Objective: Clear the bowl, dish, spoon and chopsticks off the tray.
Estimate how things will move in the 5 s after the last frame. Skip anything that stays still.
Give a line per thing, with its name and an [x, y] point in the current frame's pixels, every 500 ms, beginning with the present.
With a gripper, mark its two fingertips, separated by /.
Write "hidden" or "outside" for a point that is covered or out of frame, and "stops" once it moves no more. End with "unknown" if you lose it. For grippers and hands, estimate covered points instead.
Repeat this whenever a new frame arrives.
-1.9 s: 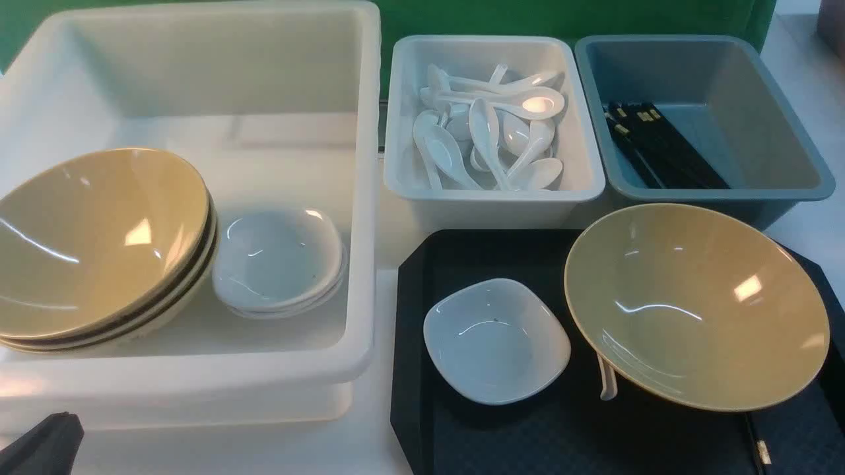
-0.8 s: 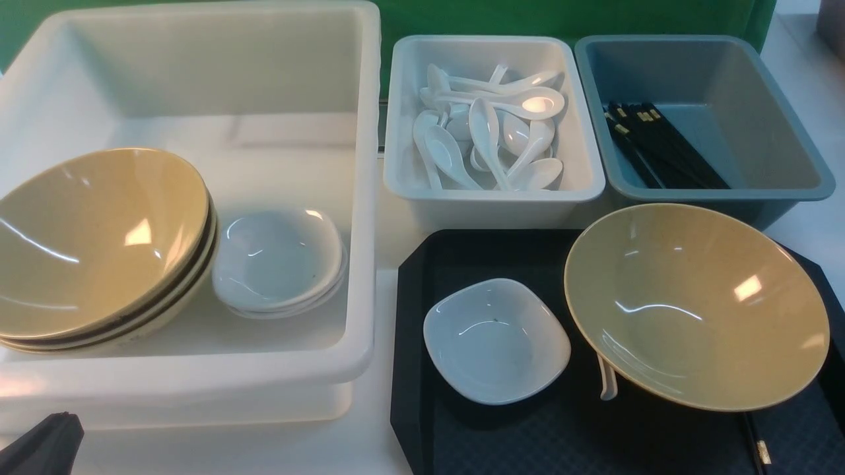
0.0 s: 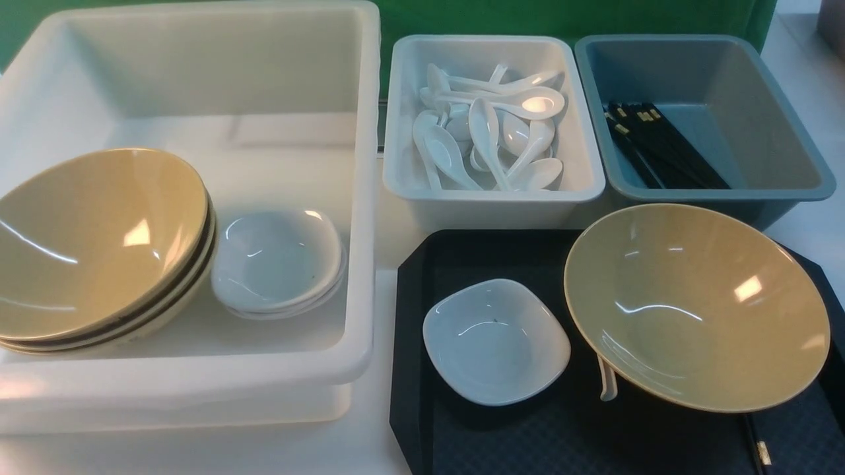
small white dish: [496, 340] [496, 340] [496, 340] [496, 340] [496, 340] [500, 316] [504, 291] [477, 222] [322, 153] [275, 211] [281, 244]
robot's left gripper: outside outside [234, 122]/[235, 122] [514, 204]/[517, 207] [470, 240]/[496, 279] [462, 289]/[483, 322] [473, 291]/[476, 293] [472, 189]/[474, 190] [167, 74]/[169, 75] [236, 200]/[239, 201] [202, 199]/[250, 206]

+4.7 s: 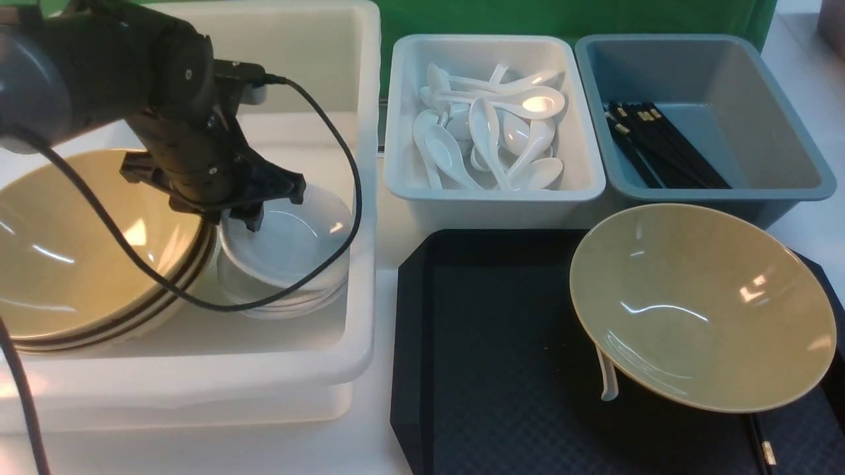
small white dish: [287, 236] [277, 249] [271, 257] stops
large tan bowl: [702, 307] [702, 307] [702, 307] [691, 310] [641, 225] [441, 110] [66, 153] [66, 205] [79, 231] stops
white soup spoon: [589, 319] [589, 319] [589, 319] [589, 319] hidden [589, 319] [589, 319] [589, 319] [590, 319] [590, 320] [574, 288]
robot's left gripper: [230, 216]/[252, 218] [163, 150]/[217, 158] [60, 87]/[63, 87] [60, 376]/[61, 376] [37, 354]/[38, 354] [75, 353]/[75, 353] [172, 421]/[172, 421] [177, 423]/[177, 423] [164, 398]/[164, 398] [154, 382]/[154, 382] [147, 370]/[147, 370]
robot's right gripper: outside outside [799, 302]/outside [766, 308]/[820, 302] [786, 242]/[794, 240] outside [147, 75]/[154, 74] [151, 117]/[192, 104] outside [607, 298]/[642, 289] [564, 349]/[590, 340]

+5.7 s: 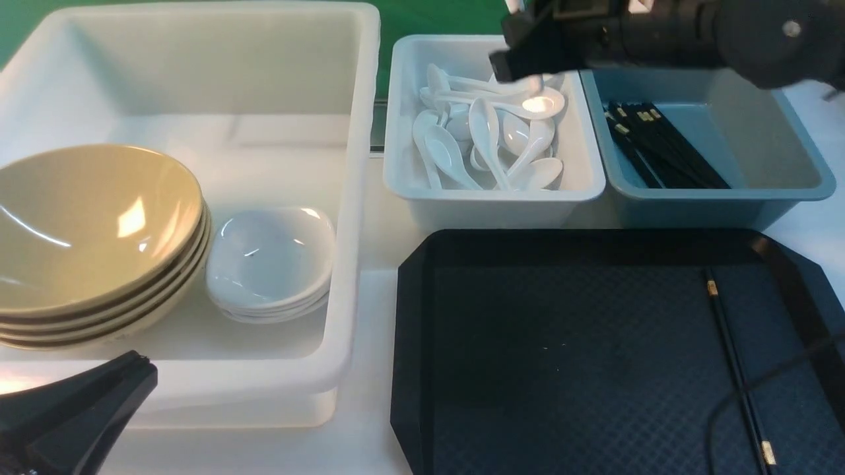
white soup spoon: [524, 47] [515, 142] [526, 170] stops
pair of black chopsticks: [739, 372] [739, 372] [739, 372] [731, 373] [728, 304] [715, 144] [706, 114] [706, 149] stops
robot's left gripper: [146, 369]/[146, 369] [152, 378]/[152, 378] [144, 366]/[144, 366] [143, 363]/[143, 363] [142, 363]/[142, 363] [140, 361]/[140, 361] [153, 388]/[153, 388] [156, 394]/[156, 394] stops
robot's right gripper: [511, 36]/[521, 32] [564, 131]/[601, 119] [713, 365]/[754, 351] [720, 376]/[746, 371] [714, 348]/[726, 341] [728, 12]/[743, 8] outside outside outside outside outside

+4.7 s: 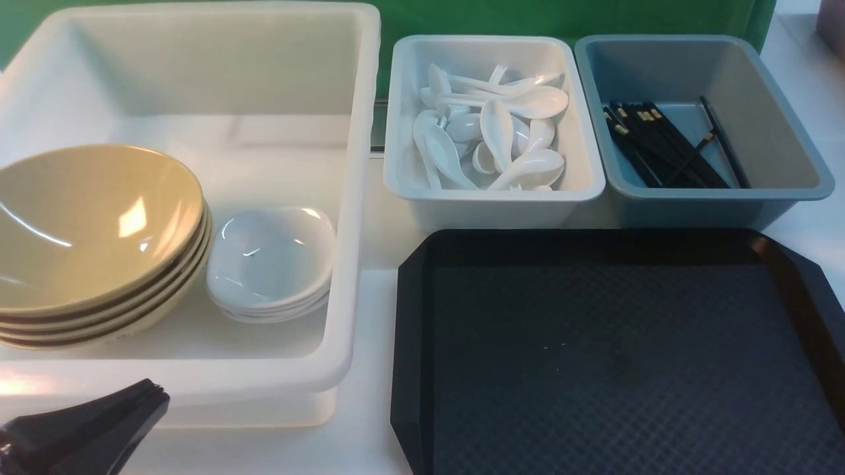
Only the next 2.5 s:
robot's left gripper: [157, 397]/[157, 398] [157, 397]/[157, 398] [84, 392]/[84, 392] [72, 430]/[72, 430] [62, 428]/[62, 428] [62, 428]/[62, 428]

